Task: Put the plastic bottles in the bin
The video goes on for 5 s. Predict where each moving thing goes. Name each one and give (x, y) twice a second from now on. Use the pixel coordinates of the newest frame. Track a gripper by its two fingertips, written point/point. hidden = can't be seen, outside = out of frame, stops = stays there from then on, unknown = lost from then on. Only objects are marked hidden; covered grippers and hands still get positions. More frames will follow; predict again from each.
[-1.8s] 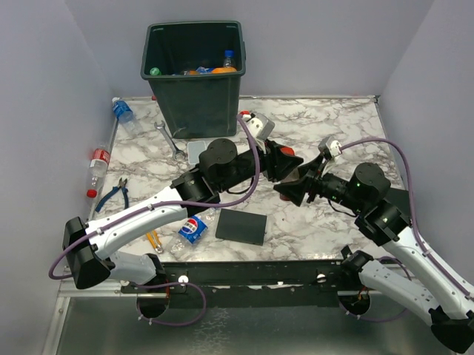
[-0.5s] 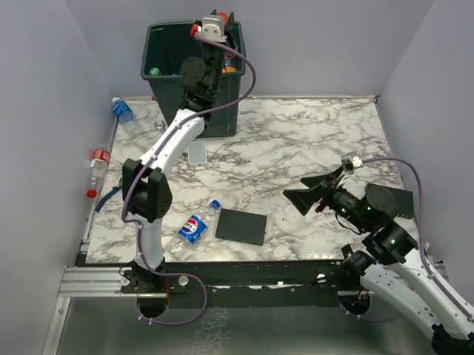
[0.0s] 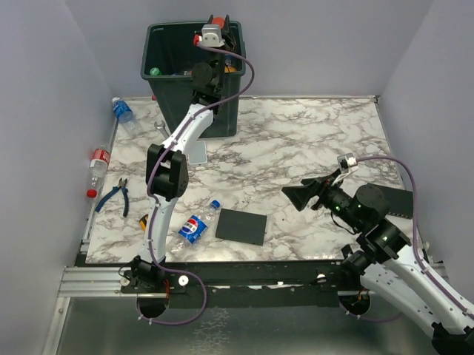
small bottle with wide red cap: (218, 34) (226, 59) (215, 65) stops
Pepsi bottle with blue cap: (194, 228) (194, 228) (194, 228) (194, 228) (194, 228) (194, 228) (194, 228) (200, 217) (198, 187) (239, 161) (253, 154)
robot's left gripper: (210, 15)/(222, 15) (197, 9)/(226, 6) outside (198, 88)/(234, 89) (188, 167)/(217, 167) (184, 202)/(211, 202) (185, 214)/(210, 215) (197, 208)/(207, 208) (193, 170)/(204, 169) (238, 144)/(244, 142) (250, 136)/(255, 136)
robot's right gripper: (283, 187)/(301, 180) (280, 188)/(298, 183) (289, 187)/(306, 179) (297, 179)/(317, 175) (272, 193)/(291, 191) (259, 203)/(275, 201) (264, 201)/(279, 198) (265, 201)/(282, 198) (264, 190)/(279, 183) (259, 183)/(267, 172) (247, 179)/(254, 169)

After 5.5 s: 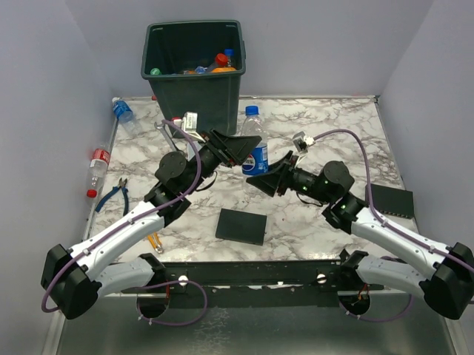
Pepsi bottle with blue cap: (255, 152) (277, 150) (281, 150) (281, 149) (281, 151) (269, 146) (244, 125) (234, 83) (223, 40) (217, 40) (211, 50)
robot's left gripper: (248, 136)/(259, 136) (245, 100)/(263, 110) (269, 109)/(286, 113) (277, 108)/(285, 111) (281, 113)/(289, 115) (278, 114)/(286, 117) (230, 87)/(241, 90) outside (210, 5)/(220, 4) (186, 18)/(206, 12) (183, 2)/outside
robot's right gripper: (249, 177)/(253, 171) (273, 174)/(281, 168) (278, 169)/(287, 163) (277, 171)/(286, 165) (277, 171)/(286, 165) (263, 175)/(282, 158) (287, 162)/(305, 144) (292, 179)/(311, 169) (291, 190)/(308, 182) (285, 193)/(303, 186) (285, 192)/(304, 186)

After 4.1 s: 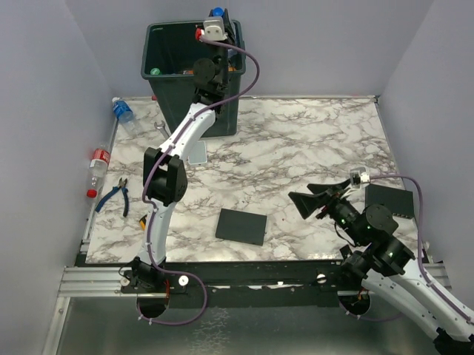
Pepsi bottle with blue cap: (221, 31) (216, 42) (210, 52) (205, 63) stops
blue-label bottle with white cap: (127, 118) (127, 118) (127, 118) (127, 118) (127, 118) (127, 118) (127, 118) (127, 118) (127, 118) hidden (107, 83)
robot's left gripper: (210, 9)/(220, 8) (183, 21)/(210, 12) (189, 0)/outside (158, 101)/(190, 88) (122, 177)/(140, 157) (118, 170)/(127, 147) (119, 139)/(132, 119) (121, 137)/(135, 121) (125, 131)/(136, 118) (124, 136)/(129, 128) (112, 95)/(118, 86)
robot's right gripper: (290, 191)/(307, 184) (285, 193)/(303, 186) (286, 192)/(304, 186) (289, 191)/(307, 185) (288, 195)/(304, 188) (288, 197)/(303, 190) (281, 198)/(299, 192) (280, 195)/(300, 190) (279, 195)/(300, 191) (282, 193)/(302, 188) (284, 194)/(301, 186)

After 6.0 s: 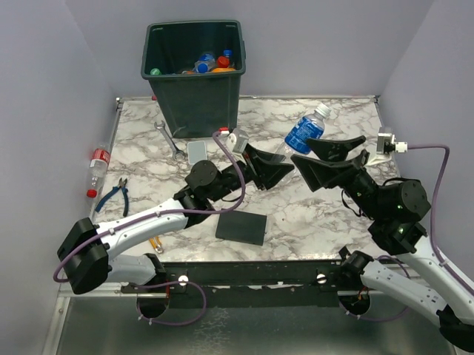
blue-label bottle with white cap: (300, 141) (291, 141) (284, 133) (278, 132) (285, 141) (291, 146) (296, 144) (294, 144) (289, 151) (287, 157) (285, 158)
robot's left gripper: (287, 158)/(293, 165) (278, 154)/(284, 163) (278, 150)/(283, 159) (273, 152)/(278, 160) (278, 163)/(283, 172) (281, 164)/(285, 173) (280, 158)/(290, 177) (219, 149)/(239, 163) (277, 116)/(300, 143) (281, 127)/(294, 143) (294, 133)/(299, 140)
robot's right gripper: (293, 153)/(306, 137) (304, 159)/(317, 148) (281, 151)/(295, 141) (276, 153)/(289, 139) (267, 152)/(278, 133) (261, 157)/(271, 140) (267, 160)/(272, 150) (284, 153)/(294, 140) (269, 177)/(277, 164) (270, 184)/(277, 170) (269, 184)/(277, 169)

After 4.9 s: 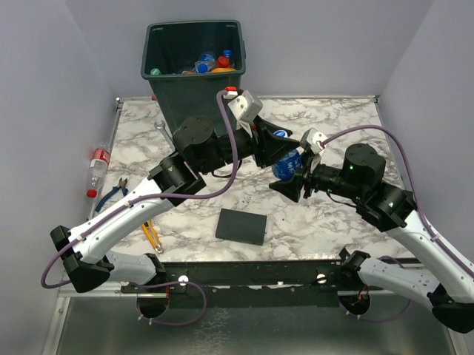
blue-label bottle with white cap: (285, 158) (280, 147) (215, 33) (193, 23) (194, 33) (195, 43) (194, 51) (190, 56) stops
robot's left gripper: (292, 133)/(298, 140) (287, 121)/(293, 128) outside (158, 1)/outside (171, 29)/(178, 20) (160, 29)/(178, 10) (140, 41)/(162, 21) (119, 124)/(140, 102) (109, 169)/(132, 162) (95, 182)/(119, 173) (96, 181)/(120, 176)
robot's right gripper: (270, 184)/(276, 170) (271, 187)/(285, 161) (309, 186)/(324, 156) (290, 191)/(305, 170) (287, 183)/(305, 166) (285, 179)/(305, 163) (283, 178)/(303, 163) (279, 179)/(297, 165) (274, 192)/(288, 180) (280, 200)/(293, 188) (281, 203)/(294, 190)

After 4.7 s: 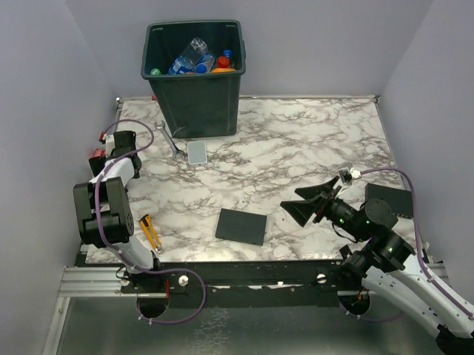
clear bottle with red label: (98, 169) (98, 169) hidden hidden (97, 162) hidden hidden hidden hidden hidden (101, 155)
robot's left gripper: (98, 186)/(121, 178) (94, 177)/(118, 172) (85, 179)/(109, 172) (90, 183)/(112, 177) (94, 181)/(112, 176) (107, 170)/(121, 167) (93, 157)/(117, 150) (89, 175)/(111, 168) (89, 180)/(108, 174) (90, 181)/(106, 175) (95, 180)/(102, 178)

